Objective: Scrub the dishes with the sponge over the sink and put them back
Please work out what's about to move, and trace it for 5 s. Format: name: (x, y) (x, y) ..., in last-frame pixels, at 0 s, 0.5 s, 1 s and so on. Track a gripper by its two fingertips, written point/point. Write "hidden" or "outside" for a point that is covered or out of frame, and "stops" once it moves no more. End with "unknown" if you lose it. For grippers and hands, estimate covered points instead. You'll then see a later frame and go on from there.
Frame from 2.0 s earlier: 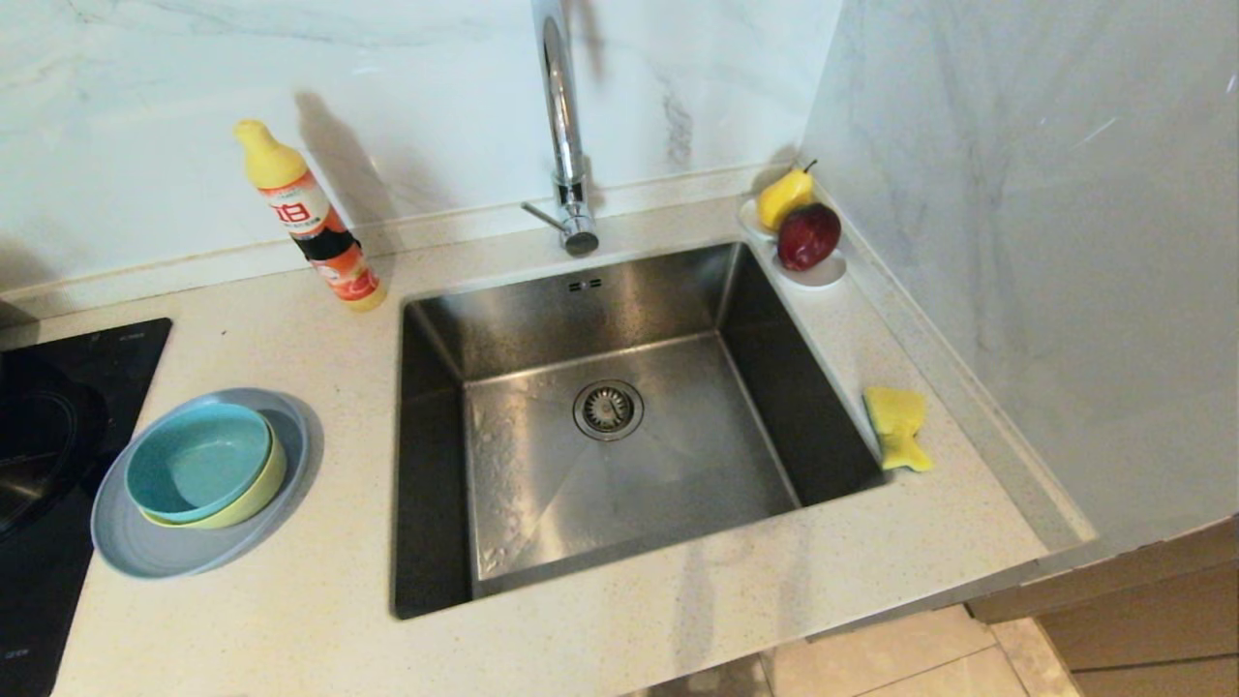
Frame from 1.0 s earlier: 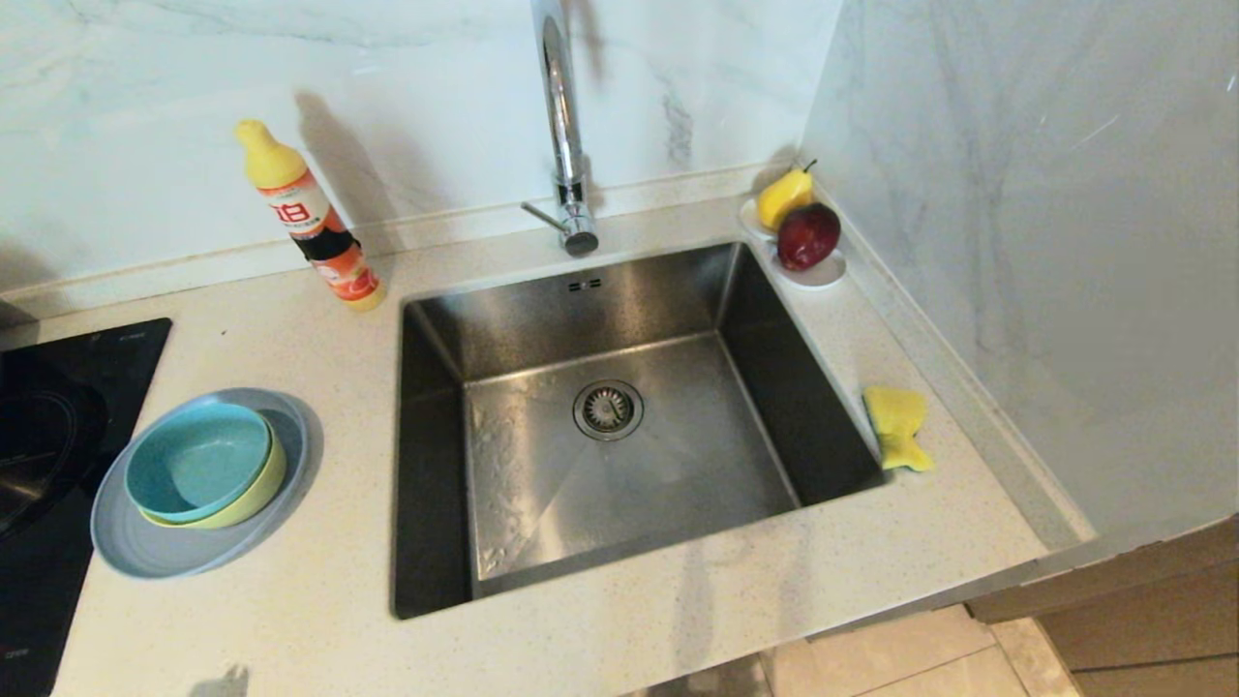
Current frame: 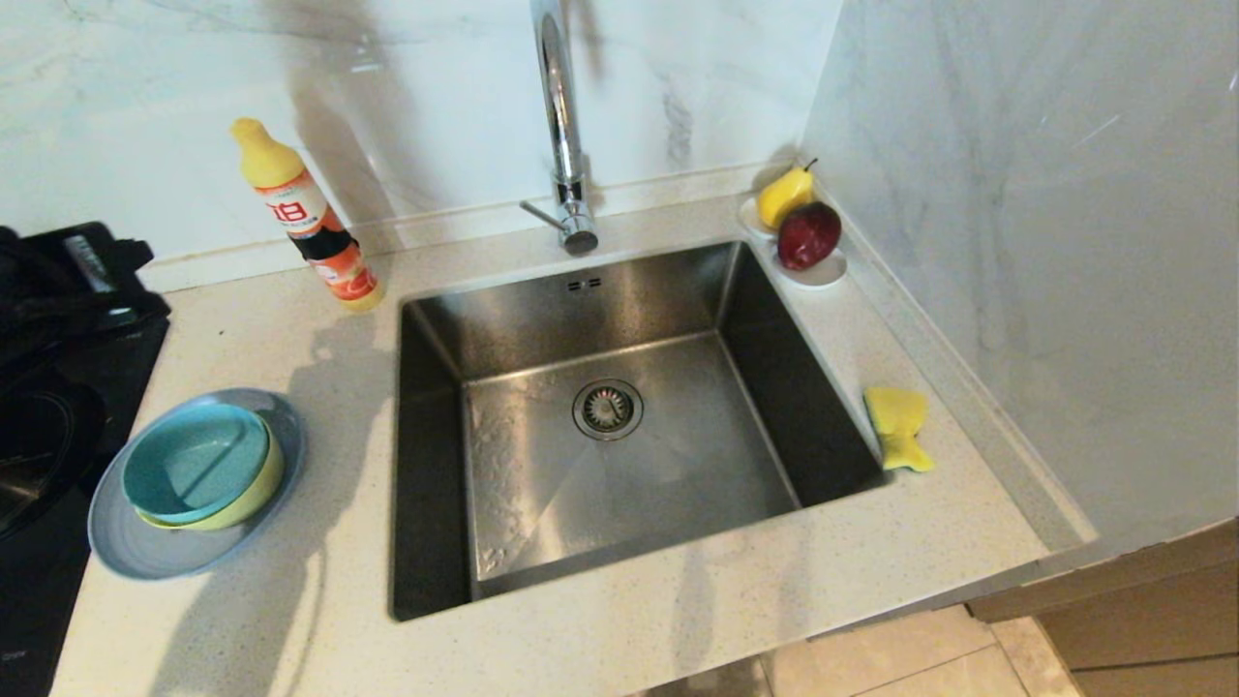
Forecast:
yellow and orange dish soap bottle: (312, 223) (312, 223) (312, 223) (312, 223) (312, 223) (312, 223) (312, 223) (313, 222) (315, 220) (319, 218) (337, 213)
robot's left gripper: (131, 253)/(133, 252) (242, 234)/(243, 233) (259, 262)/(271, 260) (239, 284)/(312, 272) (246, 267)/(336, 248) (258, 238)/(350, 216) (271, 237)/(360, 213) (284, 240)/(370, 216) (293, 242)/(376, 218) (299, 232)/(372, 210) (319, 228)/(359, 216)

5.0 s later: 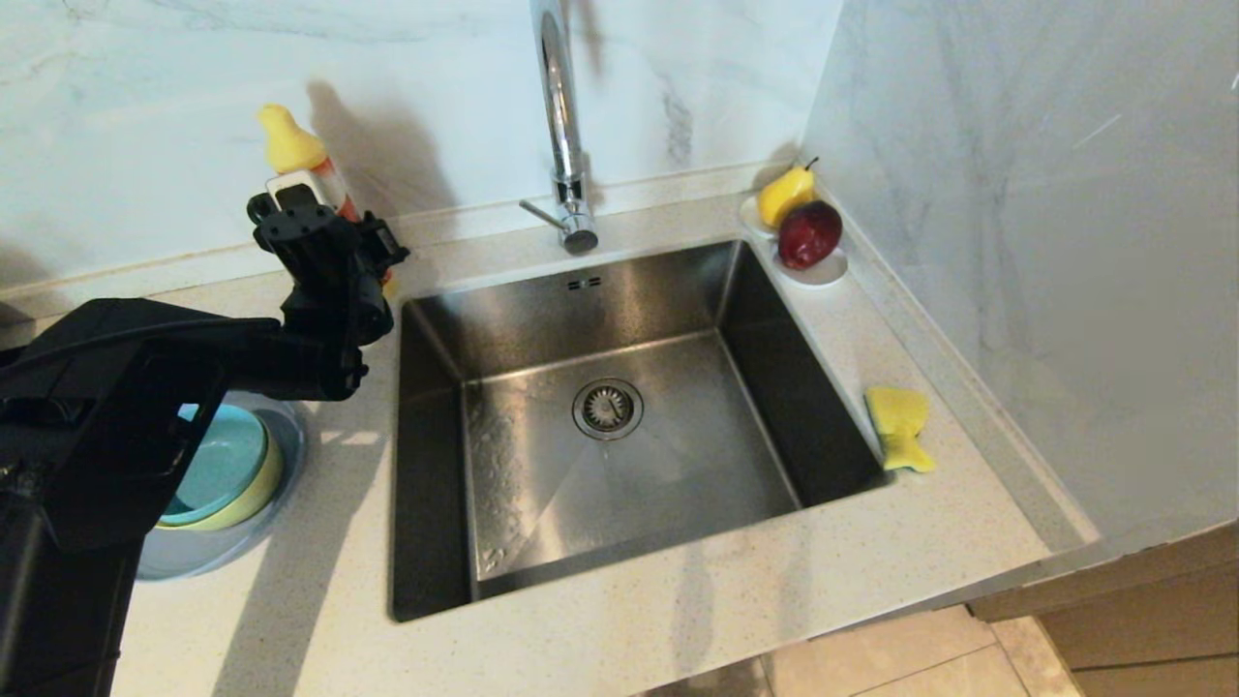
yellow and orange dish soap bottle: (337, 213) (306, 191) (228, 112) (159, 32) (143, 4) (254, 4) (527, 66) (811, 132) (913, 290) (954, 448) (934, 513)
robot's left gripper: (319, 228)/(359, 216) (293, 209)/(336, 196) (217, 139)/(273, 122) (159, 28)/(236, 4) outside outside outside (788, 149)/(903, 180) (860, 329)/(946, 384) (857, 428)/(920, 491) (835, 481)/(882, 549)

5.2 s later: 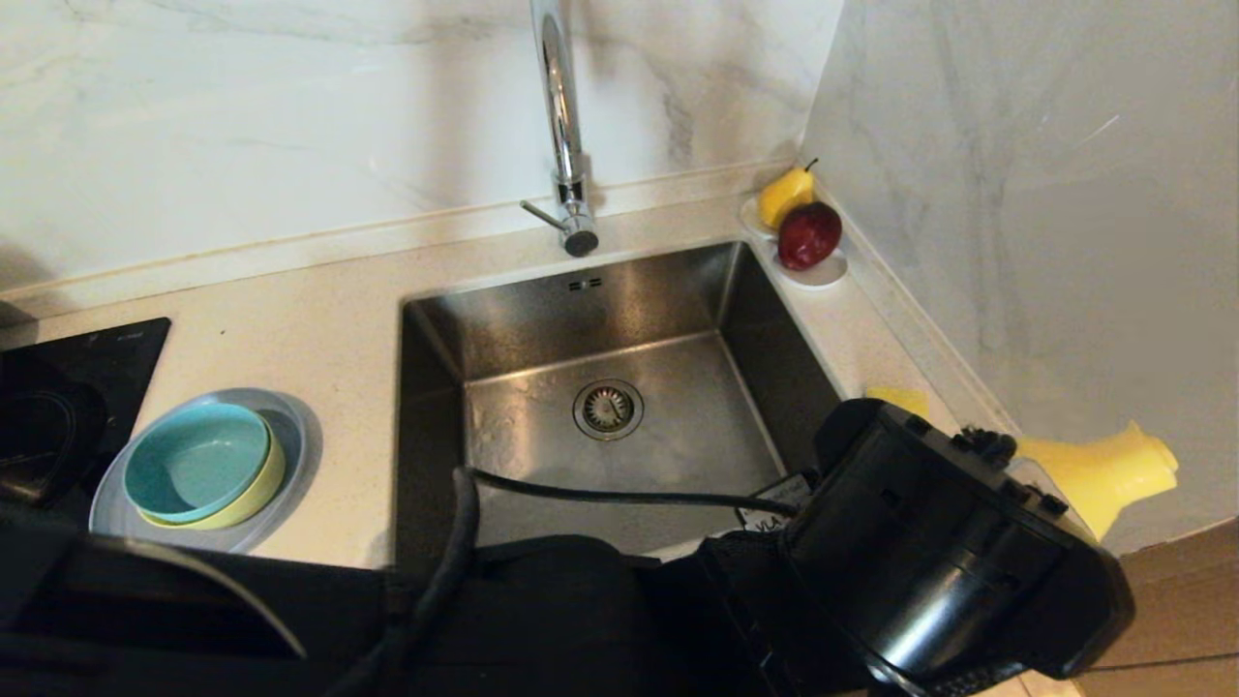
yellow and orange dish soap bottle: (925, 538) (916, 578) (879, 597) (844, 597) (827, 585) (821, 561) (818, 547) (809, 556) stops
robot's left gripper: (834, 496)/(877, 564) (827, 535)/(860, 603) (811, 569)/(836, 637) (783, 569)/(805, 630) (761, 556)/(779, 614) (767, 528)/(784, 584) (767, 520)/(782, 574) (753, 529)/(764, 583) (744, 524)/(756, 576) (752, 524)/(765, 574) (742, 530)/(752, 580)

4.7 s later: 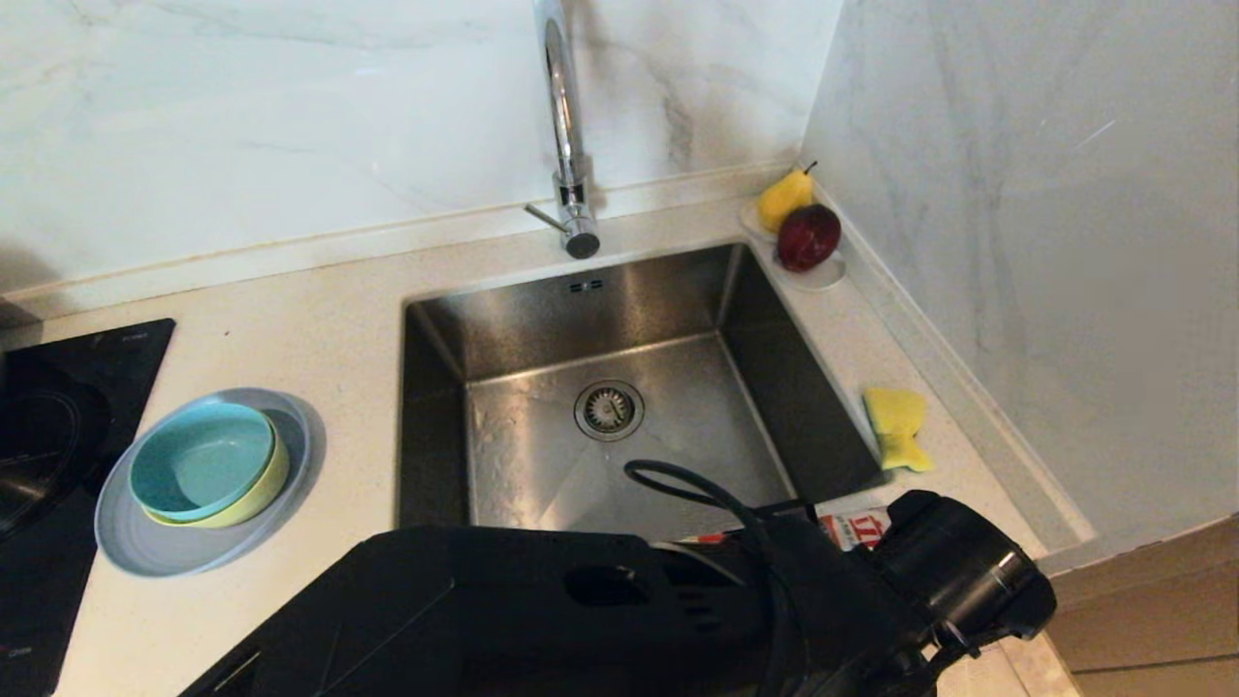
yellow and orange dish soap bottle: (813, 550) (805, 557) (799, 559) (797, 544) (795, 527) (793, 507) (793, 494) (800, 493) (818, 492) (817, 490) (797, 490)
robot's left gripper: (751, 527)/(763, 577) (729, 532)/(738, 583) (713, 526)/(718, 578) (734, 505)/(744, 555) (735, 492)/(746, 542) (735, 469)/(749, 520) (734, 455)/(751, 507) (749, 462)/(763, 515) (770, 441)/(777, 495) (768, 447)/(767, 499) (745, 448)/(741, 498)

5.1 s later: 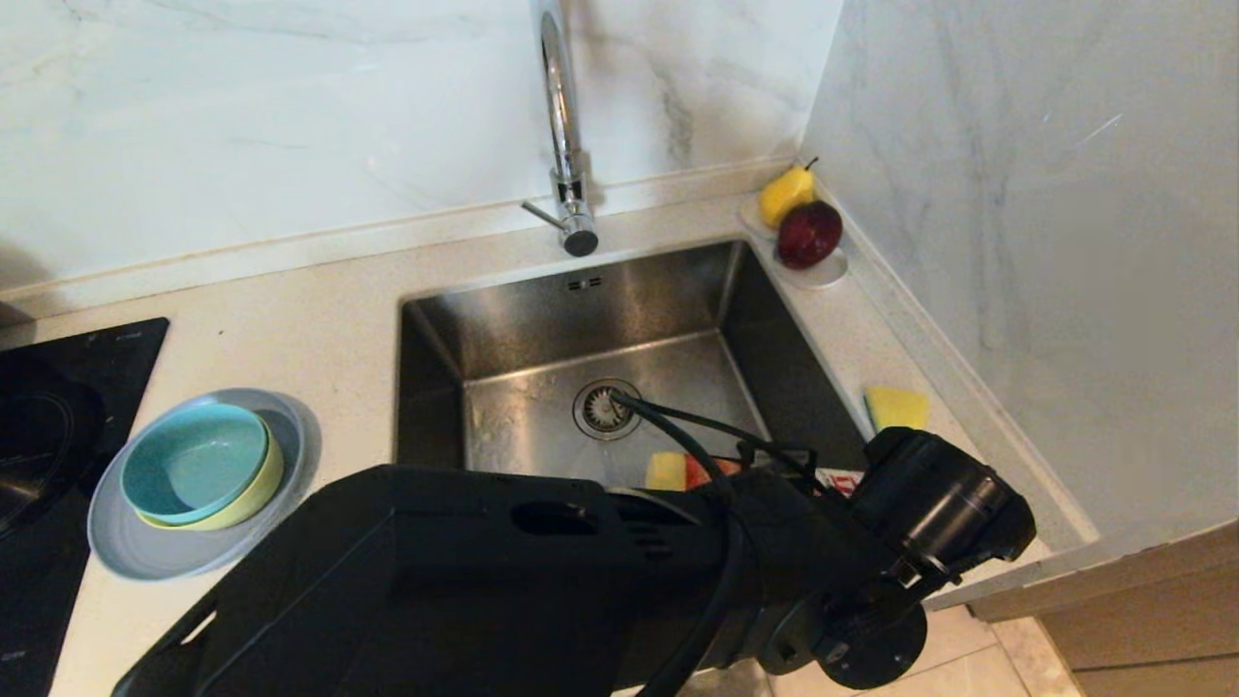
yellow and orange dish soap bottle: (794, 490) (810, 497) (813, 504) (815, 508) (822, 505) (815, 502) (808, 499) (803, 497) (801, 495) (804, 486) (813, 469)
robot's left gripper: (743, 448)/(739, 497) (762, 453)/(760, 501) (761, 455)/(758, 502) (763, 461)/(760, 508) (773, 455)/(773, 500) (758, 448)/(760, 490) (749, 453)/(749, 495) (750, 450)/(751, 492) (748, 452)/(750, 493) (751, 440)/(752, 480) (770, 400)/(763, 443)

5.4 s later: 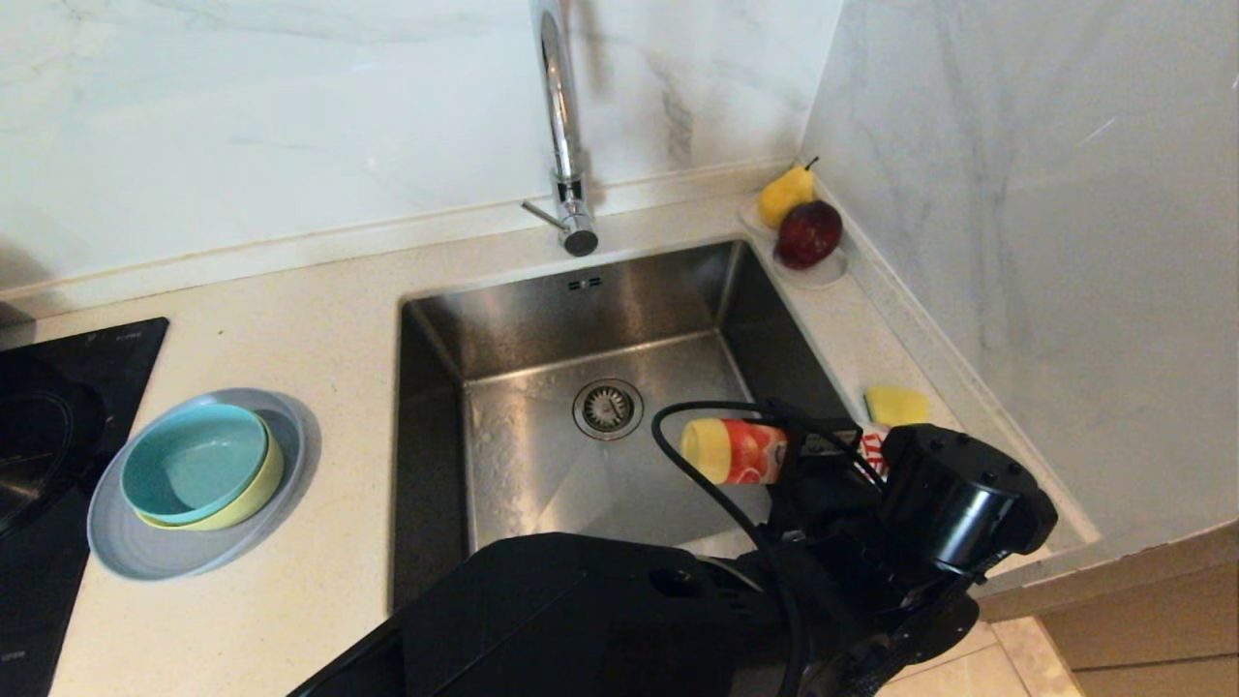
yellow and orange dish soap bottle: (821, 455) (823, 457) (823, 454) (810, 420) (810, 423) (813, 438) (818, 424) (820, 338) (800, 232) (768, 126) (745, 48)
robot's left gripper: (771, 401)/(762, 443) (773, 404)/(761, 447) (773, 401)/(763, 444) (756, 365)/(756, 408) (754, 373)/(751, 416) (764, 389)/(759, 432) (767, 379)/(766, 422) (743, 297)/(761, 342) (739, 207)/(767, 261) (748, 56)/(802, 123) outside

